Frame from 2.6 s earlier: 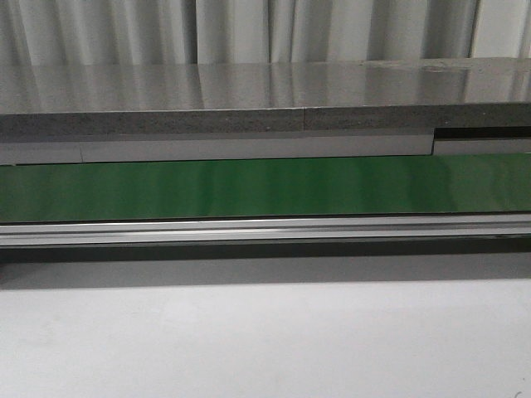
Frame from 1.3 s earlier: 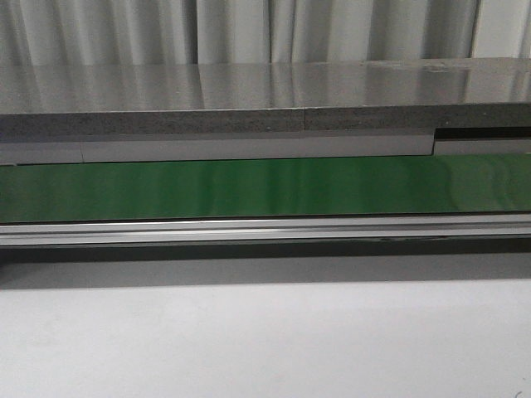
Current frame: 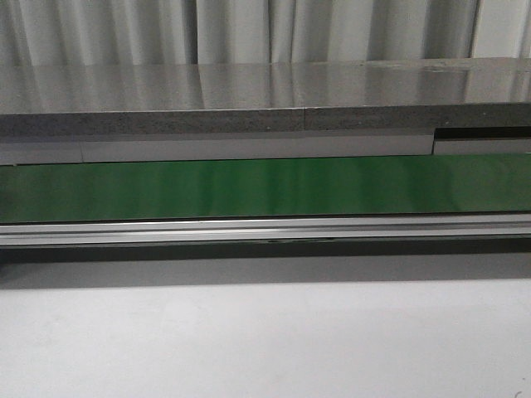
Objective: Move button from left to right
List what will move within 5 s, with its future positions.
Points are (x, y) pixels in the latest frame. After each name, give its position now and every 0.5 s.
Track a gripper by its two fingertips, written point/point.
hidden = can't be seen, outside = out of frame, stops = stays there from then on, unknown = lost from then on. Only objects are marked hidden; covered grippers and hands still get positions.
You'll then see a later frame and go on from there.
black push button with yellow cap: hidden (2, 176) (22, 182) (56, 181) (98, 180) (139, 179) (179, 178) (220, 177) (261, 176) (301, 176) (339, 175)
robot's right gripper: outside outside outside outside outside outside outside outside outside outside (494, 62)/outside

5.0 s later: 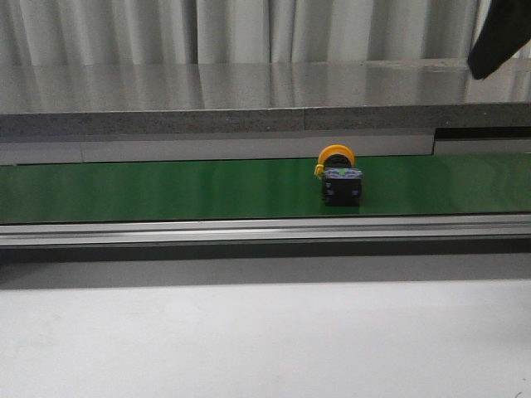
black push button with yellow cap: (339, 175) (381, 174) (427, 174) hidden hidden hidden hidden hidden hidden hidden hidden
robot's right gripper: (494, 62)/outside (409, 122)/(469, 125) (402, 165)/(459, 167) (416, 167)/(453, 167) outside outside outside outside outside outside outside

